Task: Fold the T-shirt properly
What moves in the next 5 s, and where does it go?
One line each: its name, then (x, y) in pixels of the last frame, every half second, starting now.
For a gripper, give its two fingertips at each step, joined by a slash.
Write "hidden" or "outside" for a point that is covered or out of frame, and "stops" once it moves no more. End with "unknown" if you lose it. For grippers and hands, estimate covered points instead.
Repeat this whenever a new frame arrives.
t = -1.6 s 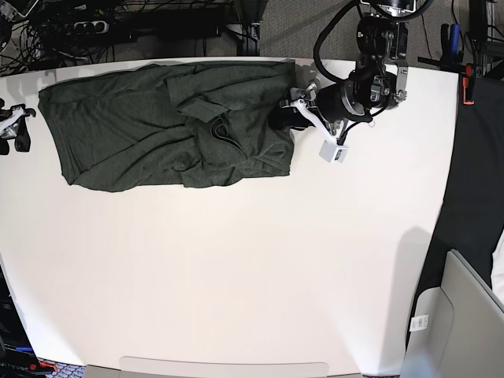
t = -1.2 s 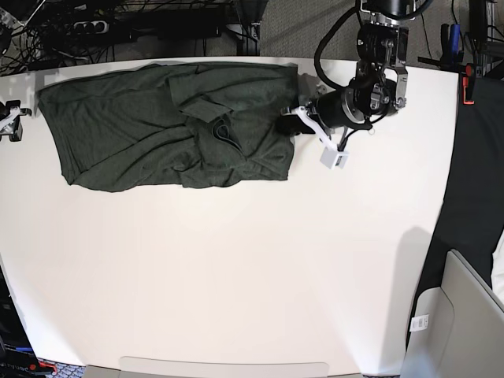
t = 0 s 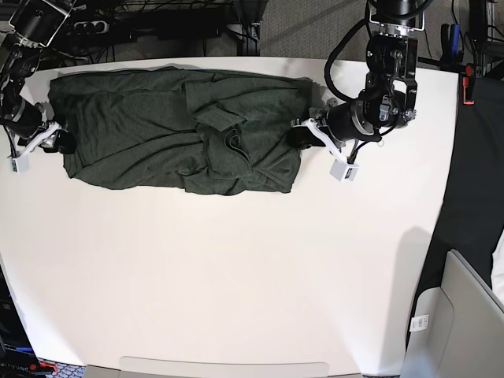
dark green T-shirt: (183, 129) (185, 129) (188, 129) (197, 129) (209, 129) (230, 132) (237, 132) (245, 132) (251, 130) (254, 129) (260, 130)
robot's left gripper: (292, 141)/(289, 141) (291, 142)/(288, 142) (290, 141)/(288, 141) (290, 141)/(288, 141) (286, 138)/(283, 138) (287, 135)/(284, 134) (292, 135)/(290, 135) (291, 131)/(288, 131) (290, 128)/(287, 128) (297, 130)/(294, 129) (305, 133)/(302, 133)
robot's right gripper: (78, 139)/(64, 139) (89, 125)/(76, 126) (113, 135)/(100, 135) (105, 128)/(104, 128) (123, 152)/(123, 152) (248, 179)/(247, 180) (279, 163)/(278, 164) (292, 167)/(291, 168) (319, 161)/(316, 164) (265, 162)/(251, 173) (207, 144)/(191, 155)

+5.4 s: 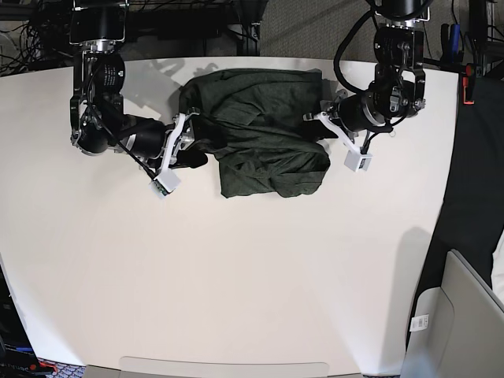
dark green T-shirt: (260, 130) (262, 130) (263, 130) (266, 130) (272, 132) (276, 132) stops
robot's left gripper: (306, 133)/(302, 133) (306, 133)/(302, 133) (309, 130)/(298, 131) (361, 132)/(352, 135) (358, 129)/(349, 133) (358, 130)/(349, 133) (359, 131)/(350, 135) (362, 139)/(352, 142) (362, 145)/(351, 148) (361, 140)/(351, 142) (333, 140)/(321, 139)
robot's right gripper: (223, 138)/(207, 153) (226, 131)/(216, 143) (221, 136)/(220, 137) (242, 138)/(241, 139) (294, 130)/(293, 131) (321, 124)/(320, 125) (312, 111)/(308, 126) (271, 135)/(264, 149) (293, 109)/(292, 113) (299, 103)/(298, 107) (216, 155)/(214, 159)

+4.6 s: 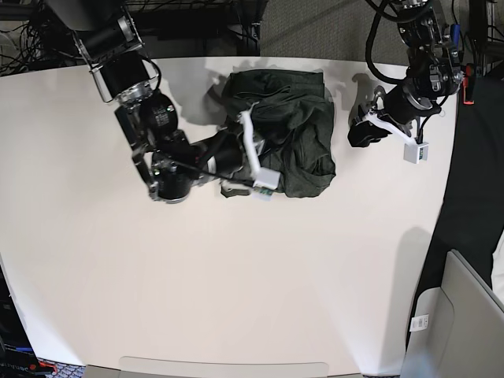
dark green T-shirt: (278, 133) (277, 133) (277, 133) (277, 133) (277, 130) (278, 128) (280, 121) stops
robot's left gripper: (362, 139)/(351, 142) (319, 132)/(307, 129) (300, 140)/(284, 132) (277, 133)/(261, 121) (273, 131)/(256, 116) (289, 103)/(281, 95) (293, 81)/(286, 73) (323, 137)/(313, 132) (289, 126)/(280, 122) (273, 114)/(264, 110) (288, 89)/(279, 84)
robot's right gripper: (282, 125)/(281, 129) (218, 152)/(217, 155) (217, 147)/(215, 150) (221, 148)/(219, 151) (216, 153)/(214, 156) (215, 153)/(213, 156) (216, 153)/(214, 156) (241, 168)/(238, 172) (271, 176)/(270, 179) (280, 152)/(279, 156) (265, 152)/(264, 155)

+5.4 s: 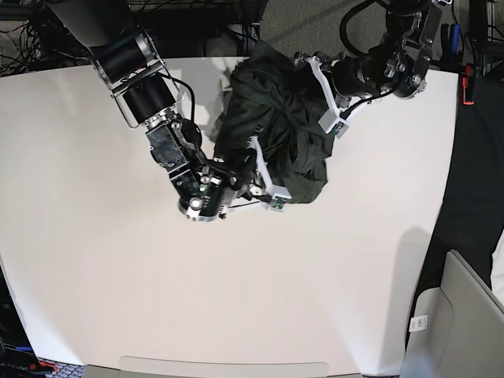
dark green T-shirt: (274, 128) (258, 144) (251, 151) (248, 152) (246, 152) (250, 152) (252, 151) (243, 153) (238, 153) (240, 153) (243, 161)
robot's left gripper: (302, 90)/(294, 85) (320, 132)/(311, 127) (273, 133)/(265, 128) (232, 133)/(225, 128) (261, 140)/(253, 136) (305, 147)/(297, 142) (330, 128)/(322, 124) (305, 145)/(296, 141) (232, 99)/(224, 94) (244, 101)/(236, 97) (272, 109)/(264, 104)
robot's right gripper: (253, 161)/(252, 164) (224, 169)/(222, 172) (225, 166)/(223, 169) (222, 168)/(220, 171) (222, 165)/(219, 168) (221, 164)/(218, 167) (221, 163)/(219, 166) (211, 165)/(208, 168) (166, 189)/(163, 191) (163, 177)/(160, 180) (168, 159)/(165, 161)

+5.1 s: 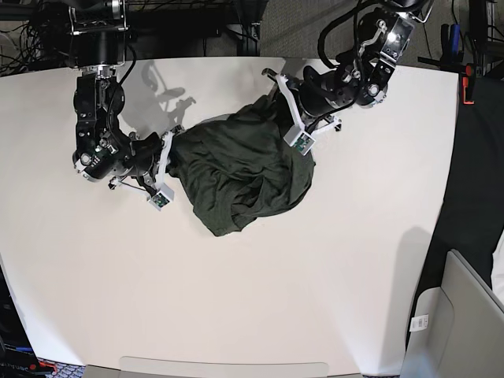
dark green T-shirt: (243, 163) (244, 169) (245, 175) (246, 178) (245, 178) (228, 183) (185, 196) (159, 203) stops
robot's left gripper: (276, 118)/(268, 112) (293, 153)/(284, 147) (338, 148)/(329, 144) (344, 131)/(334, 127) (389, 142)/(382, 141) (390, 142)/(383, 141) (401, 133)/(394, 133) (429, 118)/(422, 119) (442, 82)/(435, 83) (436, 42)/(435, 42) (434, 10)/(433, 10)
robot's right gripper: (172, 154)/(169, 156) (179, 138)/(177, 141) (151, 137)/(148, 139) (239, 151)/(237, 154) (271, 150)/(269, 153) (237, 162)/(234, 165) (179, 177)/(176, 179) (194, 150)/(191, 153) (175, 104)/(172, 106) (144, 65)/(141, 66) outside

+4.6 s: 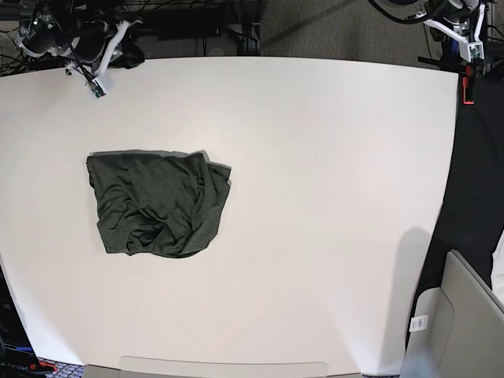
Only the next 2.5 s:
robot's left gripper: (437, 36)/(436, 36) (430, 8)/(429, 8) outside outside outside outside
robot's right gripper: (141, 55)/(138, 57) outside outside outside (179, 4)/(178, 4) (192, 14)/(191, 14)

